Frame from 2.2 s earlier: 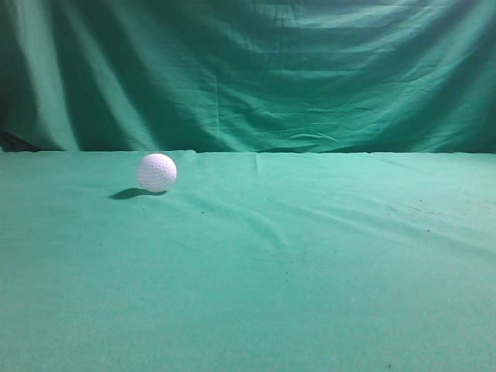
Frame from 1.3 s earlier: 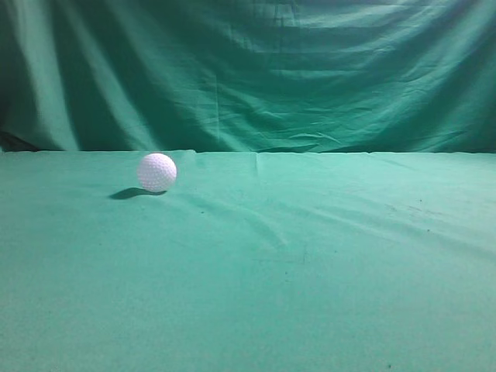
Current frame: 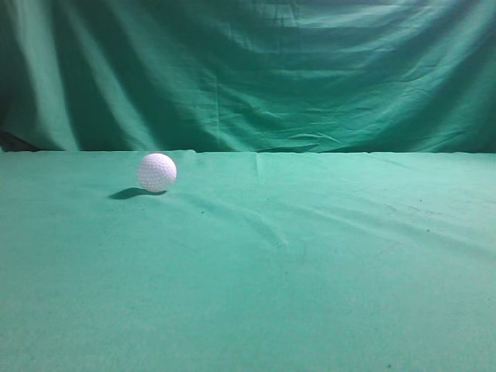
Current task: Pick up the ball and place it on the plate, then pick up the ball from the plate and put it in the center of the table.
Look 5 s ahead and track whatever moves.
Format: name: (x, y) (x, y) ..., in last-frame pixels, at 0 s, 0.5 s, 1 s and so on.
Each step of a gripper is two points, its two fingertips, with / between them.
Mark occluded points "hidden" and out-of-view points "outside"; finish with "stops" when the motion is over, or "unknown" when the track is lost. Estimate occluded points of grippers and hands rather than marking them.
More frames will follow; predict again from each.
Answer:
white dimpled ball: (157, 172) (157, 172) (157, 172) (157, 172) (157, 172) (157, 172) (149, 158) (141, 140) (112, 25) hidden hidden
left gripper: outside outside outside (119, 81)/(131, 77) (123, 117)/(161, 117) (131, 165)/(192, 169) (131, 162)/(179, 168) (127, 148)/(165, 155) (99, 35)/(139, 35) outside outside

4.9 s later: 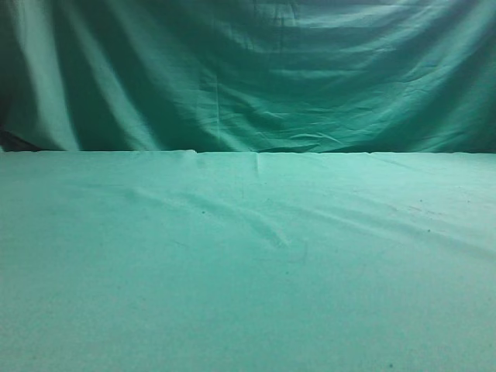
white dimpled ball: hidden hidden hidden hidden hidden hidden (67, 256) (219, 288) (298, 274) (375, 259) (421, 245)

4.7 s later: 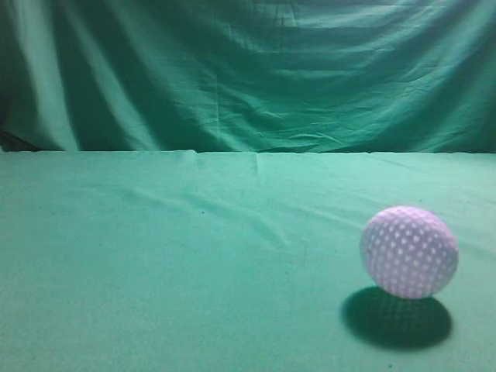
white dimpled ball: (408, 252) (430, 240) (440, 235) (443, 234) (443, 234) (443, 234) (343, 141) (241, 71) (175, 151) (170, 171) (171, 172)
right gripper: outside outside outside (437, 118)/(487, 122) (395, 223)/(479, 208) (399, 260)/(475, 233) (307, 160)/(368, 151) (211, 82)/(258, 90) (150, 163)/(193, 163) (138, 185)/(189, 182) outside

